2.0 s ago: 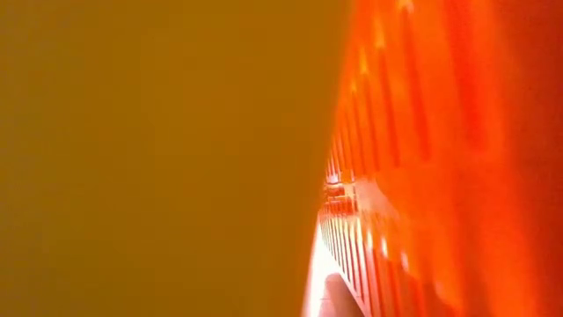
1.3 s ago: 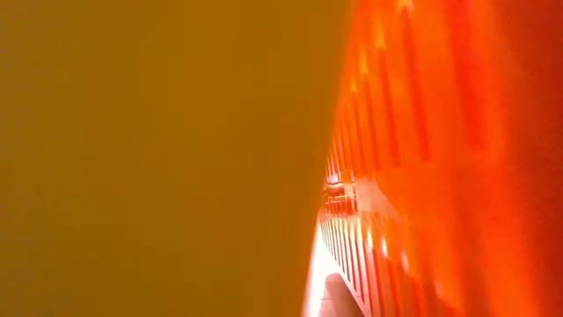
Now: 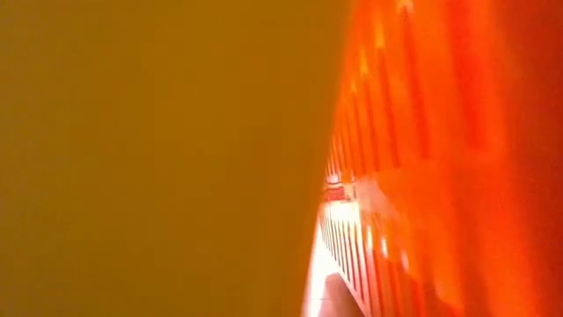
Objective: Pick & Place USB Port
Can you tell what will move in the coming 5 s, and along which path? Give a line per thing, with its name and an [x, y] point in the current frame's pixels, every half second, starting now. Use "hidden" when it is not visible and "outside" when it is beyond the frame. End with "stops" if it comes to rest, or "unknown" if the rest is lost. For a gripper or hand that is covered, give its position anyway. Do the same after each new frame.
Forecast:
yellow plastic basket: [164, 153] [164, 153] [164, 153] [164, 153] [164, 153] [164, 153] [164, 153] [164, 153] [166, 153] [158, 152] [148, 151]

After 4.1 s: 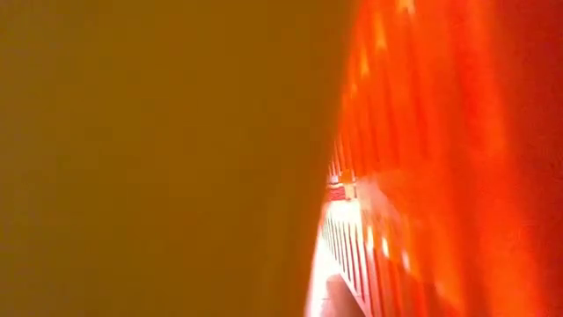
yellow plastic basket: [166, 153] [156, 152] [146, 151] [135, 150] stops

